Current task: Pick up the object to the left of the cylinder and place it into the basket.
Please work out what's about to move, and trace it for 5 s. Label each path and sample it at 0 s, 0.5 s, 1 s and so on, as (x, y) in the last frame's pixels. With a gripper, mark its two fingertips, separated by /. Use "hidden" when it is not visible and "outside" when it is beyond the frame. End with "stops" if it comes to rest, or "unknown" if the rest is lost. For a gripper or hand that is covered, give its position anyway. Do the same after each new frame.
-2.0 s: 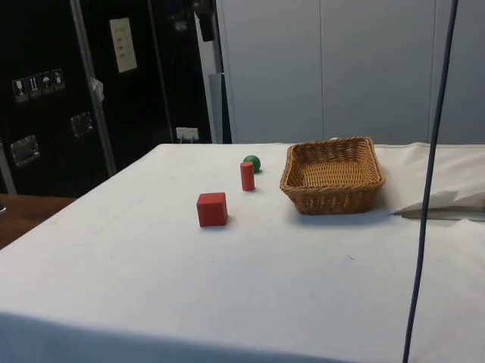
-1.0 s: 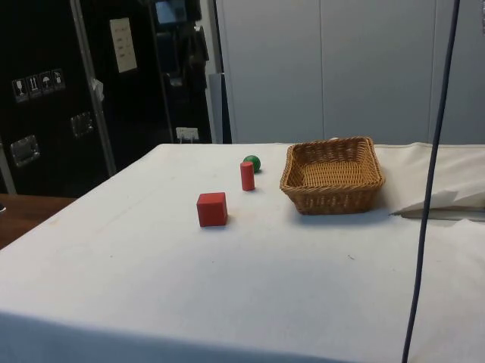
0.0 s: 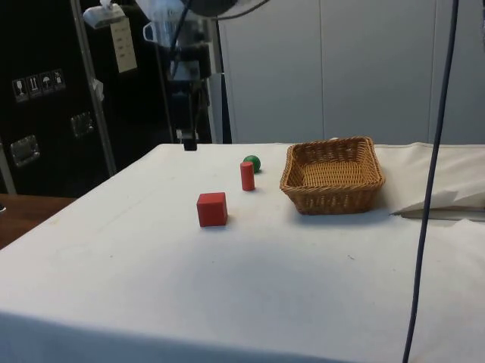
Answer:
red cube: (212, 209) (212, 209) (212, 209) (212, 209) (212, 209) (210, 212) (207, 217) (205, 217) (204, 208) (204, 197) (213, 177)
black two-finger gripper: (190, 148)/(203, 130) (196, 174)/(205, 154) (208, 193)/(213, 172) (212, 204)/(216, 184) (210, 206)/(215, 189) (208, 215)/(213, 196) (205, 229)/(210, 208) (202, 234)/(207, 212) (201, 224)/(206, 203) (201, 212)/(205, 193) (211, 189)/(214, 173)

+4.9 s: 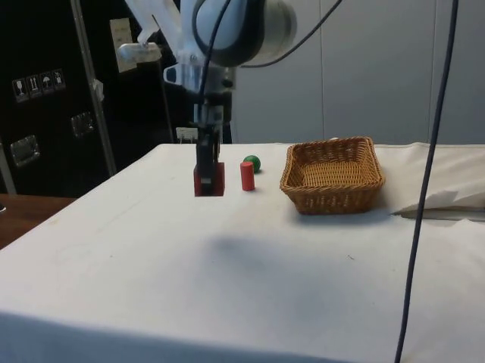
red cube: (209, 179) (228, 167) (248, 154) (266, 145) (282, 142) (299, 143) (313, 150) (333, 162) (337, 168) stops
black two-finger gripper: (207, 192)/(211, 175) (227, 179)/(229, 163) (247, 166)/(248, 150) (266, 156)/(265, 141) (283, 154)/(280, 139) (301, 155)/(297, 140) (317, 163)/(311, 147) (337, 174)/(331, 158) (342, 180)/(335, 163) (343, 181)/(333, 160) (315, 161)/(308, 142)

